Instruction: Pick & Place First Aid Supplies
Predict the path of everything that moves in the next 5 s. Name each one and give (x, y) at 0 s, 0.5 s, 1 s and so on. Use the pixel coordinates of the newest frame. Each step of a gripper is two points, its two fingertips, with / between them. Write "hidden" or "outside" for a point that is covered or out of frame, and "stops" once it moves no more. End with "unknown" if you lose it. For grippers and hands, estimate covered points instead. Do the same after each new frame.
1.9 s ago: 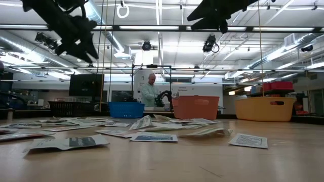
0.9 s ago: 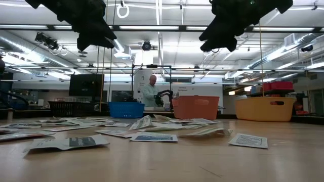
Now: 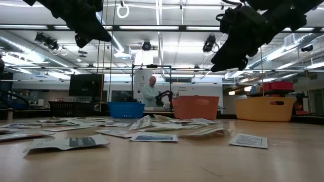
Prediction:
curved white first aid packet: (141, 123) (141, 123) (141, 123) (141, 123) (141, 123) (141, 123) (141, 123) (140, 123) (136, 125) (132, 125) (127, 121)
robot's left gripper: (111, 40)/(111, 40) (113, 40)/(113, 39) (114, 40)/(114, 39) (116, 40)/(116, 36) (133, 67)/(132, 59) (143, 84)/(138, 78) (155, 105)/(149, 102) (153, 115)/(147, 114) (147, 123)/(142, 122) (146, 122)/(144, 122) (145, 122)/(145, 122)
robot's right gripper: (212, 62)/(212, 70) (199, 39)/(199, 50) (186, 32)/(187, 42) (186, 33)/(187, 44) (186, 33)/(187, 44) (191, 19)/(190, 32) (192, 17)/(192, 31) (192, 18)/(192, 31) (193, 20)/(193, 33) stops

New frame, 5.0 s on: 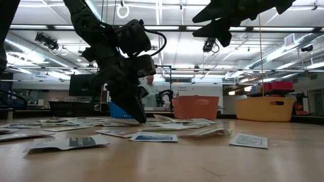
curved white first aid packet: (127, 121) (149, 95) (158, 65) (167, 35) (179, 19) (187, 28) (189, 29) (192, 29) (197, 35) (213, 61) (242, 78)
robot's left gripper: (145, 122)/(145, 122) (163, 93)/(163, 93) (164, 64)/(164, 64) (173, 31)/(173, 31) (181, 15)/(181, 15) (193, 19)/(193, 19) (193, 18)/(193, 18) (194, 18)/(194, 18) (188, 10)/(192, 10) (184, 0)/outside (183, 4)/(187, 2)
robot's right gripper: (194, 21)/(194, 34) (193, 20)/(193, 33) (193, 19)/(194, 30) (191, 24)/(195, 32) (189, 22)/(194, 32) (189, 23)/(194, 34) (190, 27)/(193, 34) (192, 30)/(192, 31) (195, 38)/(195, 38) (213, 66)/(213, 66) (245, 82)/(245, 82)

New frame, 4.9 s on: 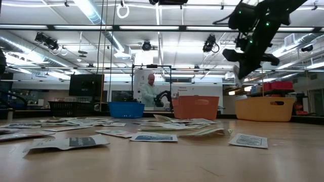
curved white first aid packet: (238, 76) (259, 83) hidden hidden hidden hidden hidden hidden hidden hidden hidden
robot's left gripper: (183, 2)/(187, 0) (168, 12)/(171, 6) (156, 13)/(158, 7) (156, 13)/(158, 7) (154, 15)/(157, 9) stops
robot's right gripper: (238, 79)/(238, 79) (260, 86)/(260, 86) (267, 87)/(267, 87) (262, 89)/(272, 87) (236, 85)/(246, 87) (216, 72)/(222, 76) (204, 68)/(206, 74) (202, 83)/(201, 86) (195, 101)/(193, 102) (195, 115)/(195, 114) (197, 115)/(195, 115)

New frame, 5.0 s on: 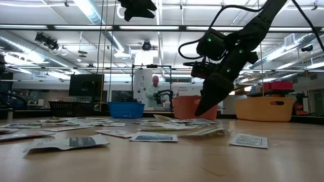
flat white printed packet: (204, 121) (204, 122) (204, 122) (203, 120) (199, 102) (195, 79) (198, 78) (203, 85) (204, 87) (201, 101) hidden
robot's right gripper: (197, 115)/(195, 115) (200, 122)/(198, 122) (200, 123)/(200, 123) (200, 123)/(200, 123) (196, 100)/(196, 100) (193, 73)/(193, 73) (197, 77)/(197, 77) (201, 84)/(201, 84) (202, 87)/(202, 87) (200, 86)/(202, 87) (190, 82)/(195, 87)

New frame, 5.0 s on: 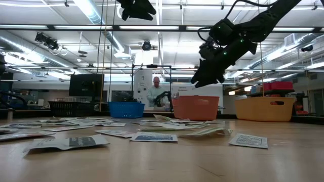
small white sachet: (215, 122) (215, 122) (215, 122) (215, 122) (214, 122) (212, 118) (206, 87) (197, 44) (190, 9) hidden hidden
robot's left gripper: (152, 19)/(156, 13) (152, 19)/(155, 14) (152, 19)/(155, 14) (152, 19)/(156, 13) (152, 19)/(156, 14) (153, 17)/(156, 12) (156, 12)/(159, 5) outside outside outside outside
robot's right gripper: (190, 82)/(195, 87) (204, 87)/(202, 92) (210, 106)/(208, 107) (218, 123)/(215, 122) (217, 123)/(216, 123) (213, 121)/(213, 121) (206, 89)/(206, 89) (202, 49)/(202, 49) outside outside outside

